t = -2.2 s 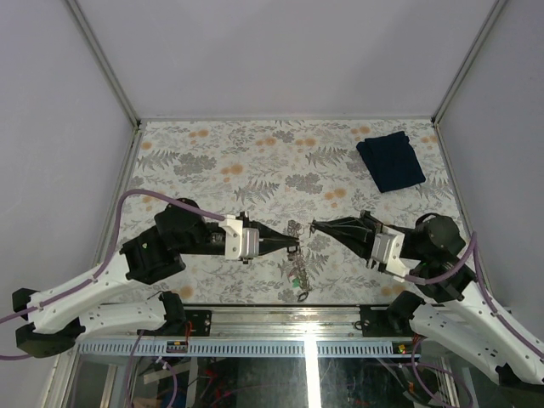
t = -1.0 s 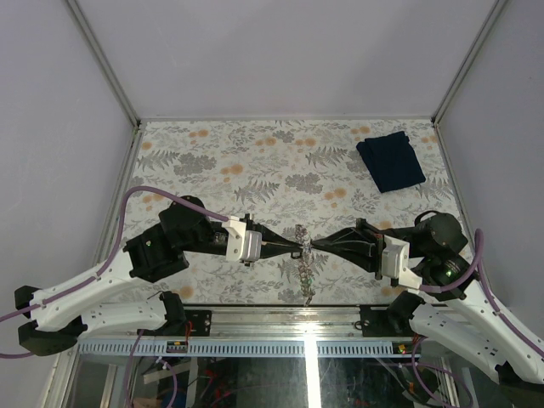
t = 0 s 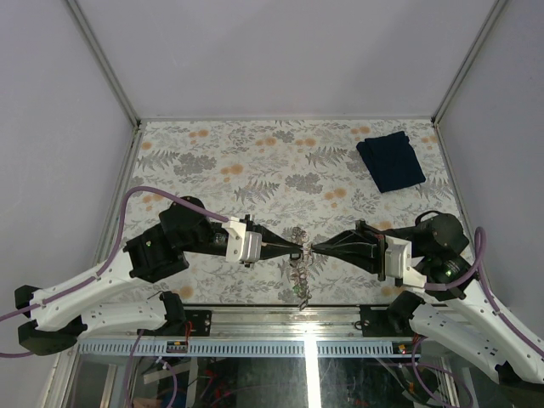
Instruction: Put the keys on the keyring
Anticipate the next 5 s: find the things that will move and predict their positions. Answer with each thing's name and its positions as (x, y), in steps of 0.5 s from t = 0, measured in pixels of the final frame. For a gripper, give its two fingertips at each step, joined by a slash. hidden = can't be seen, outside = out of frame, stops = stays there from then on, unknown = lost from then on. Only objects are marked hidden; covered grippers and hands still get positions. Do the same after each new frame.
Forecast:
large metal keyring with tagged keys: (301, 266) (303, 266) (308, 266) (308, 277) (308, 289) stops
key with black tag: (310, 252) (312, 253) (315, 254) (319, 255) (320, 247) (325, 220) (336, 224) (340, 235) (343, 241) (330, 249) hidden
robot's left gripper: (305, 248)/(305, 248) (306, 248)/(306, 248) (312, 249)/(312, 250) (315, 250)/(315, 252) (315, 251)/(315, 251) (292, 219)/(294, 226) (291, 229)/(296, 237) (300, 245)/(309, 250) (296, 254)/(309, 257) (293, 258)/(304, 260) (269, 230)/(281, 230)
robot's right gripper: (312, 248)/(312, 248) (313, 247)/(313, 247) (315, 248)/(315, 248) (320, 250)/(320, 250) (318, 243)/(318, 243) (324, 206)/(324, 206) (339, 219)/(339, 219) (344, 232)/(344, 232) (345, 234)/(345, 234) (340, 237)/(347, 236) (311, 246)/(317, 243)

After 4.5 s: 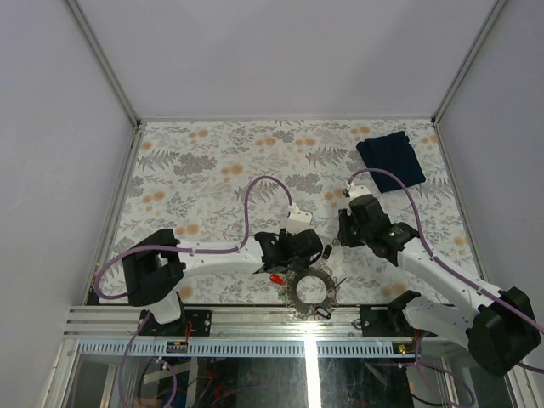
large metal keyring with tagged keys: (311, 290) (311, 290) (311, 290) (311, 290) (311, 290) (311, 290) (311, 289) (311, 286) (300, 229) (292, 231) (285, 223)
robot's left gripper: (292, 257)/(304, 259) (267, 229)/(280, 229) (256, 223)/(268, 223) (257, 225)/(270, 226) (258, 225)/(271, 226) (259, 226)/(272, 227) (259, 226)/(272, 227) (258, 222)/(272, 224) (258, 195)/(274, 206) (267, 200)/(276, 218) (278, 211)/(282, 228)
robot's right gripper: (340, 237)/(347, 235) (310, 247)/(315, 244) (303, 257)/(309, 253) (313, 256)/(321, 253) (311, 258)/(318, 256) (308, 264)/(315, 261) (309, 265)/(312, 263) (311, 260)/(311, 260) (303, 226)/(303, 226) (295, 217)/(295, 217) (295, 218)/(295, 218)

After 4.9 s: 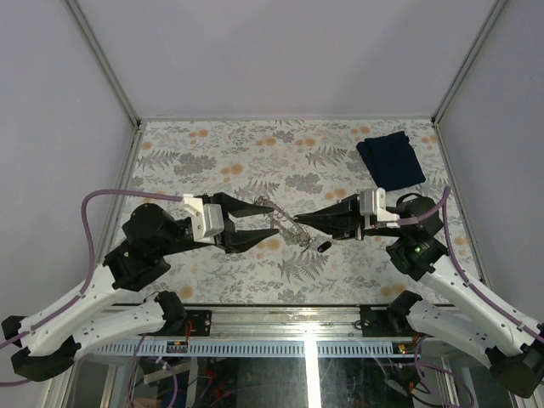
large metal keyring with tagged keys: (285, 222) (286, 228) (288, 234) (288, 235) (291, 238) (296, 243) (283, 254) (263, 264) (260, 260) (263, 259) (264, 262)
robot's left gripper: (277, 211)/(280, 228) (286, 218)/(288, 232) (294, 223)/(294, 230) (295, 226)/(295, 227) (295, 226)/(295, 226) (297, 224)/(297, 224) (284, 236)/(284, 237) (262, 250)/(262, 250) (261, 249)/(261, 249) (264, 249)/(264, 249) (265, 249)/(265, 250)
robot's right gripper: (295, 217)/(295, 217) (296, 223)/(296, 223) (294, 225)/(294, 225) (294, 224)/(294, 224) (304, 229)/(304, 219) (303, 230)/(303, 221) (307, 233)/(308, 225) (304, 253)/(306, 244) (293, 258)/(294, 249) (273, 253)/(274, 245) (270, 250)/(270, 243)

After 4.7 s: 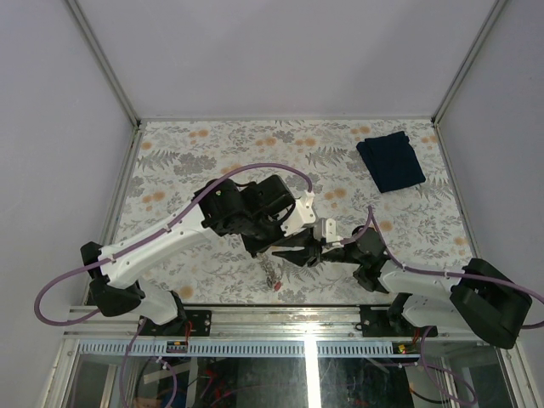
large metal keyring with tagged keys: (264, 260) (264, 262) (265, 266) (265, 265) (265, 263) (265, 263) (265, 263) (273, 260) (281, 258) (279, 254) (277, 250)
robot's left gripper: (265, 249)/(265, 249) (265, 250)/(266, 250) (265, 250)/(265, 250) (264, 250)/(264, 250) (264, 250)/(265, 250) (266, 251)/(266, 252) (266, 251)/(266, 251) (267, 247)/(268, 251) (268, 227)/(271, 237) (276, 226)/(278, 240) (280, 232)/(281, 239)
robot's right gripper: (272, 252)/(272, 244) (268, 248)/(269, 242) (267, 246)/(268, 240) (267, 248)/(268, 240) (273, 252)/(274, 242) (267, 253)/(268, 244) (265, 252)/(266, 247) (266, 249)/(266, 249) (279, 242)/(279, 242) (281, 230)/(281, 230) (281, 235)/(281, 235)

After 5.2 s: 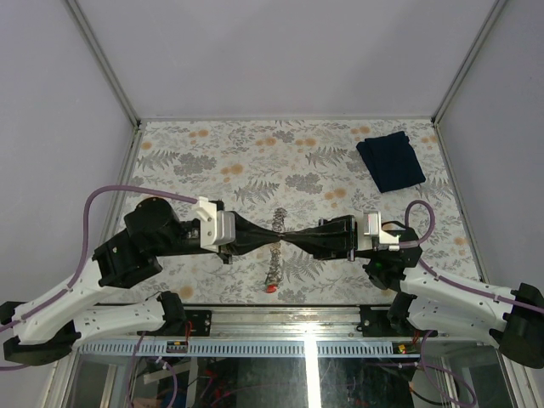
large metal keyring with tagged keys: (276, 247) (280, 250) (282, 250) (282, 249) (280, 251) (309, 246) (339, 240) (376, 212) (382, 210) (383, 212) (385, 214)
robot's left gripper: (282, 236)/(283, 237) (284, 237)/(284, 238) (285, 240)/(285, 240) (284, 241)/(284, 241) (268, 220)/(271, 232) (277, 204)/(283, 215) (289, 208)/(297, 215) (316, 226)/(324, 232) (335, 228)/(342, 234) (327, 232)/(334, 238) (328, 234)/(332, 237)
robot's right gripper: (281, 235)/(281, 235) (285, 239)/(285, 231) (282, 242)/(282, 235) (283, 238)/(283, 238) (286, 238)/(286, 238) (301, 239)/(301, 239) (343, 224)/(343, 224) (388, 196)/(388, 196) (399, 193)/(399, 193) (395, 193)/(395, 193) (391, 195)/(391, 195)

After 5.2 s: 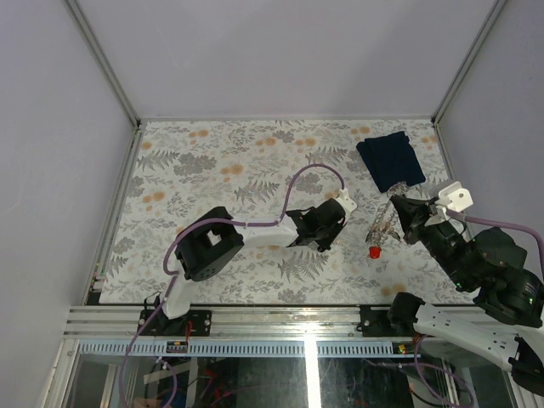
large metal keyring with tagged keys: (387, 214) (365, 217) (342, 221) (320, 224) (298, 227) (293, 235) (293, 238) (290, 237) (290, 246) (292, 245) (288, 238)
key with black tag: (326, 245) (312, 240) (299, 234) (286, 229) (273, 224) (276, 229) (279, 233) (279, 233) (279, 233) stops
robot's left gripper: (330, 236)/(330, 236) (321, 230)/(321, 231) (295, 216)/(295, 216) (281, 215)/(281, 216) (275, 217)/(275, 217) (276, 225)/(276, 225) (281, 228)/(281, 228) (283, 227)/(283, 227) stops
robot's right gripper: (391, 195)/(391, 195) (383, 198)/(383, 198) (353, 205)/(353, 205) (309, 222)/(309, 222) (299, 215)/(299, 215) (295, 227)/(295, 227) (295, 227)/(295, 227) (295, 226)/(295, 226) (294, 226)/(294, 226) (293, 225)/(293, 225) (291, 219)/(291, 219)

